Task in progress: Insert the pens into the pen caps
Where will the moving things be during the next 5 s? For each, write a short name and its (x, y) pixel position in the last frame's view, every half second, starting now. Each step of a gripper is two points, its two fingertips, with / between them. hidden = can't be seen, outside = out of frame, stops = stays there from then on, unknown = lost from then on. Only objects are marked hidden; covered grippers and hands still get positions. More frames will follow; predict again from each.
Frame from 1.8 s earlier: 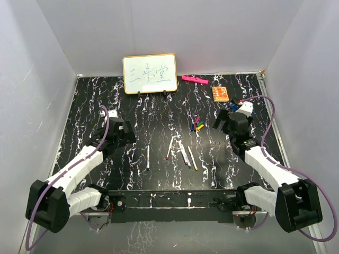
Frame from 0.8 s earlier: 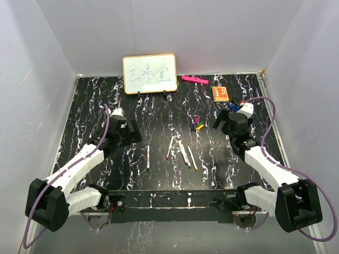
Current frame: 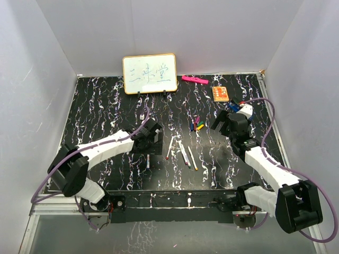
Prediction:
robot's left gripper: (139, 151)/(158, 152) (138, 153)/(155, 155) (139, 154)/(153, 156) (138, 156)/(150, 156) (142, 157)/(150, 157) (146, 158)/(148, 158) (146, 158)/(148, 158) (147, 155)/(149, 155) stops
robot's right gripper: (214, 121)/(231, 128) (214, 125)/(231, 132) (213, 126)/(231, 133) (213, 127)/(231, 134) (213, 127)/(230, 134) (213, 127)/(230, 134) (212, 128)/(229, 134) (199, 126)/(209, 128) (192, 127)/(197, 127) (190, 126)/(195, 126) (190, 125)/(194, 125)

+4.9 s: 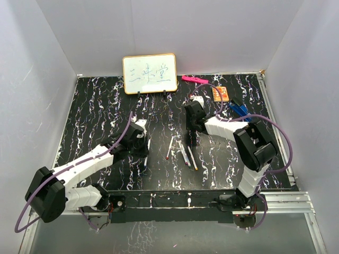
white pen with blue end: (147, 153) (147, 153) (148, 153) (148, 154) (149, 153) (151, 152) (152, 151) (152, 151) (152, 152) (161, 147) (170, 141)
robot's left gripper: (147, 152)/(149, 153) (148, 153)/(150, 153) (148, 154)/(150, 154) (148, 154)/(150, 155) (150, 152)/(152, 152) (152, 151)/(154, 151) (152, 151)/(154, 151) (152, 152)/(154, 152) (152, 152)/(154, 152) (157, 147)/(159, 147) (172, 140)/(173, 141)
robot's right gripper: (190, 125)/(194, 125) (189, 126)/(194, 126) (189, 125)/(193, 125) (190, 125)/(192, 125) (189, 125)/(191, 125) (190, 121)/(192, 121) (189, 124)/(191, 124) (187, 124)/(191, 124) (188, 124)/(189, 124) (188, 126)/(190, 125) (179, 114)/(180, 114)

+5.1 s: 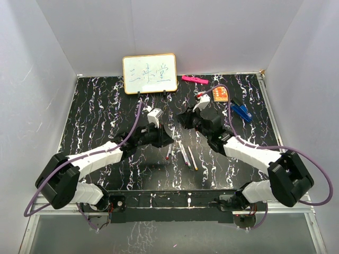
blue pen cap: (178, 117) (177, 116) (175, 115) (175, 117) (174, 117) (174, 117) (173, 118) (173, 119) (172, 119) stops
robot's left gripper: (173, 140)/(174, 141) (175, 139)/(177, 140) (176, 139)/(177, 139) (176, 138)/(177, 139) (176, 138)/(177, 139) (175, 138)/(177, 139) (176, 138)/(177, 138) (175, 136)/(176, 137) (176, 133)/(177, 133) (174, 133)/(176, 134) (171, 132)/(172, 132)
robot's right gripper: (178, 115)/(179, 115) (176, 112)/(177, 112) (175, 114)/(177, 113) (175, 114)/(176, 114) (174, 115)/(176, 115) (174, 116)/(175, 116) (174, 116)/(175, 115) (174, 118)/(175, 117) (172, 119)/(173, 118) (171, 120)/(172, 119) (169, 120)/(170, 119)

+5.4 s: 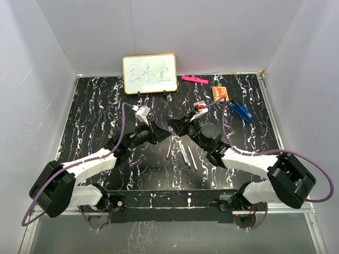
white pen with blue end: (170, 134) (163, 139) (154, 137) (144, 128) (138, 128) (138, 128) hidden (138, 128) stops
blue pen cap: (168, 120) (161, 126) (153, 125) (142, 116) (137, 117) hidden hidden (137, 117) stops
robot's left gripper: (169, 131)/(171, 131) (162, 129)/(164, 129) (152, 140)/(154, 140) (139, 129)/(141, 128) (135, 125)/(143, 123) (132, 126)/(141, 123) (155, 139)/(165, 141) (161, 143)/(171, 145) (162, 147)/(171, 150) (164, 145)/(170, 146) (164, 145)/(170, 146)
robot's right gripper: (168, 120)/(169, 120) (162, 125)/(172, 122) (169, 106)/(188, 105) (191, 112)/(209, 116) (191, 119)/(209, 122) (195, 123)/(213, 127) (203, 128)/(222, 133) (206, 130)/(225, 135) (206, 133)/(225, 138) stops

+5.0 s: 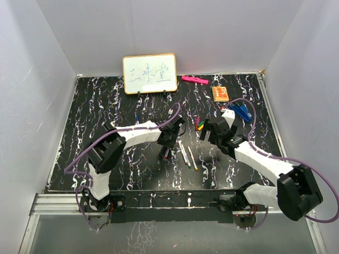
white pen with red end: (168, 147) (167, 147) (165, 146) (164, 145) (162, 145) (161, 145) (163, 145) stops
robot's left gripper: (164, 145)/(170, 146) (163, 147)/(167, 149) (164, 147)/(165, 148) (164, 147)/(165, 148) (158, 148)/(159, 149) (159, 148)/(161, 148) (163, 147)/(164, 148) stops
robot's right gripper: (204, 134)/(222, 138) (203, 135)/(221, 140) (202, 135)/(220, 139) (200, 133)/(218, 137) (194, 122)/(208, 123) (191, 120)/(200, 121) (192, 125)/(199, 125) (192, 126)/(198, 125) (192, 127)/(196, 127) (193, 126)/(194, 126) (191, 125)/(192, 125)

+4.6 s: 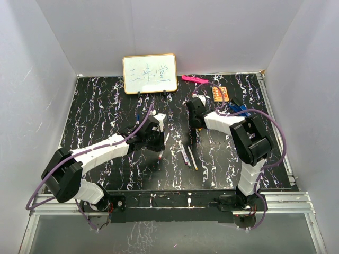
white pen with red end: (165, 146) (165, 146) (168, 143) (174, 140) (177, 137) (175, 136) (174, 135) stops
red pen cap: hidden hidden hidden hidden (177, 109) (176, 110) (175, 112) (175, 112) (173, 114) (172, 115) (171, 116)
robot's left gripper: (163, 148)/(165, 148) (164, 148)/(165, 148) (168, 147)/(169, 147) (177, 140)/(178, 140) (176, 139)/(177, 139) (175, 137)/(176, 138) (175, 137)/(176, 137) (174, 137)/(175, 137) (174, 137)/(175, 137) (173, 137)/(174, 137) (171, 133)/(172, 133)
robot's right gripper: (193, 126)/(194, 126) (190, 125)/(192, 125) (185, 112)/(186, 112) (177, 115)/(178, 115) (178, 108)/(179, 107) (176, 110)/(177, 109) (175, 111)/(176, 111) (175, 112)/(176, 112) (174, 113)/(175, 112) (173, 114)/(174, 113) (171, 117)/(172, 117)

